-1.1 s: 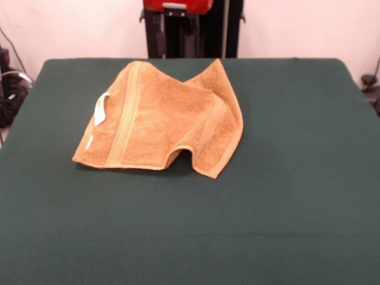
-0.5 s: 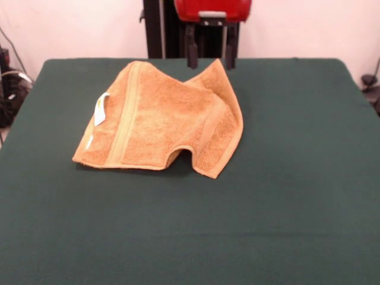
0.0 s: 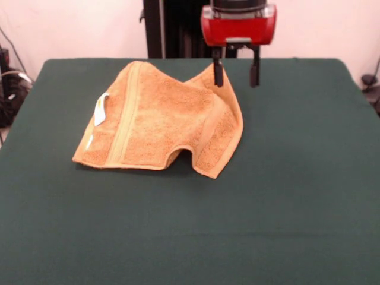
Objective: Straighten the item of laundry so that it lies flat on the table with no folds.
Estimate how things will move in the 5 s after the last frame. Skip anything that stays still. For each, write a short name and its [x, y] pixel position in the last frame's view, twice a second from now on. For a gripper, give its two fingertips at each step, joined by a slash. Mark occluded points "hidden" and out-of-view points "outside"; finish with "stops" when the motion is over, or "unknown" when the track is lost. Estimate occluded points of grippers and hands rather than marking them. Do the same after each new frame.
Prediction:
gripper: [254, 86]/[228, 85] [289, 104]/[265, 104] [301, 114]/[278, 115] [285, 86]/[262, 86] [245, 46]/[221, 46] [222, 39]/[200, 38] [229, 48]/[208, 46] [236, 69]/[215, 69] [239, 84]/[220, 83] [244, 85]/[225, 85] [236, 87]/[236, 87]

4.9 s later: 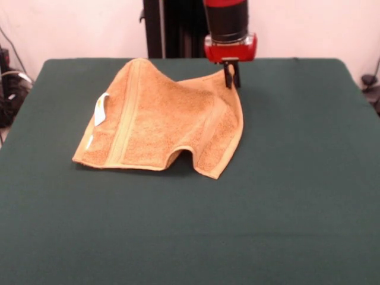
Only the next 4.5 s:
orange towel: [167, 120] [168, 120] [179, 119] [214, 117] [217, 124] stops
gripper: [236, 87]/[236, 87] [239, 87]/[239, 87] [257, 67]/[257, 67] [290, 47]/[290, 47] [299, 46]/[278, 45] [298, 46]/[276, 45] [300, 23]/[277, 22] outside outside outside

